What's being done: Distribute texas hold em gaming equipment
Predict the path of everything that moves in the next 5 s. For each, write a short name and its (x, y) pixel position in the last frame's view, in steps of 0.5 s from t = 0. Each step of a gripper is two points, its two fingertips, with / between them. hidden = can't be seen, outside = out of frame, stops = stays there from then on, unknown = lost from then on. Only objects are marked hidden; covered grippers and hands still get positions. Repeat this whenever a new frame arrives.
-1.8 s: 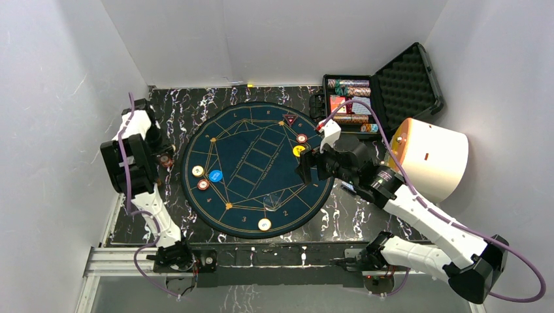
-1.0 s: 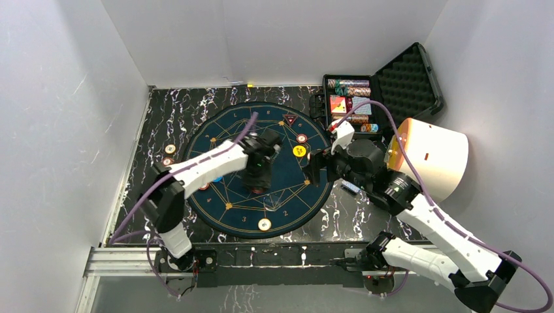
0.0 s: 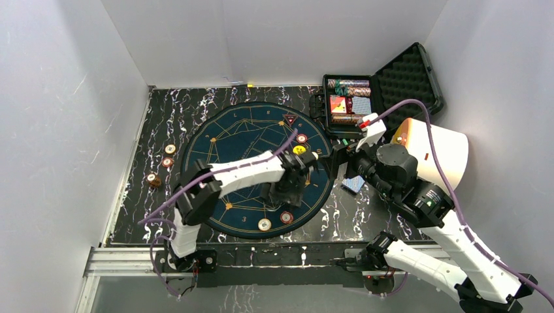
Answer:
black and orange poker chip: (152, 178) (152, 178) (152, 178) (152, 178) (152, 178) (152, 178) (160, 165) (177, 155) (198, 157) stops
left gripper: (269, 202)/(296, 205) (212, 188)/(233, 184) (155, 173)/(171, 163) (147, 176)/(161, 164) (147, 179)/(160, 167) (148, 181)/(158, 173) (156, 168)/(166, 162) (172, 156)/(183, 152) (193, 157)/(204, 153) (191, 156)/(207, 151) (159, 165)/(174, 157)
right gripper: (326, 163)/(332, 179) (314, 171)/(321, 186) (302, 179)/(310, 193) (299, 179)/(308, 193) stops

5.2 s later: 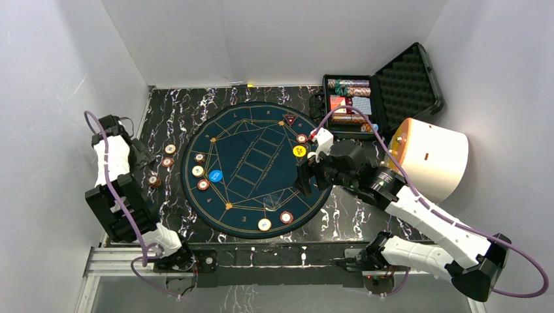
black and orange poker chip: (153, 180) (153, 180) (153, 180) (153, 180) (151, 178) (189, 167) (289, 146) (289, 139) stops
left gripper: (142, 170)/(155, 161) (147, 178)/(158, 168) (150, 183)/(159, 176) (149, 183)/(159, 176) (147, 181)/(157, 174) (184, 169)/(194, 164) (283, 146)/(295, 144) (283, 138)/(295, 138) (281, 134)/(295, 134) (277, 131)/(295, 131) (174, 141)/(191, 131)
right gripper: (296, 182)/(306, 195) (296, 182)/(306, 195) (296, 182)/(306, 195) (295, 182)/(305, 195) (295, 182)/(305, 195) (300, 178)/(309, 192) (314, 169)/(321, 184) (316, 169)/(323, 185) (315, 170)/(322, 185) (312, 170)/(319, 185) (301, 175)/(308, 189)

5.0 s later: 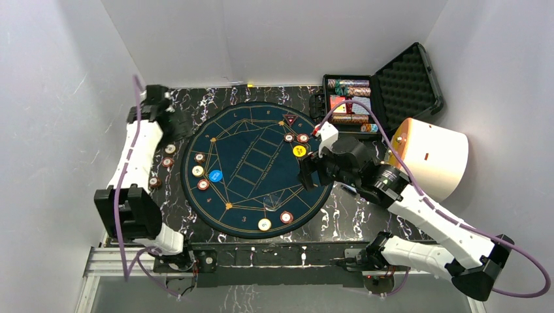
left gripper: (171, 141)/(188, 131) (147, 178)/(161, 168) (149, 184)/(162, 172) (151, 186)/(163, 175) stops

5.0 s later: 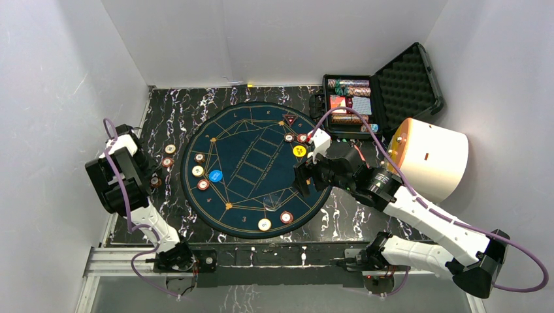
black and orange poker chip: (154, 182) (154, 181) (170, 168) (233, 190) (248, 217) stops
left gripper: (151, 184)/(160, 177) (150, 183)/(159, 176) (164, 170)/(175, 164) (227, 189)/(239, 188) (241, 215)/(254, 216) (240, 218)/(258, 220) (239, 214)/(261, 216) (238, 182)/(260, 186) (239, 174)/(261, 177) (238, 173)/(260, 176) (236, 172)/(258, 174)
right gripper: (294, 182)/(304, 195) (293, 182)/(303, 195) (294, 182)/(304, 195) (299, 178)/(308, 191) (303, 173)/(310, 187) (305, 169)/(310, 183) (330, 163)/(350, 170) (340, 166)/(366, 173) (342, 169)/(369, 180) (342, 171)/(368, 183) (344, 172)/(365, 184)

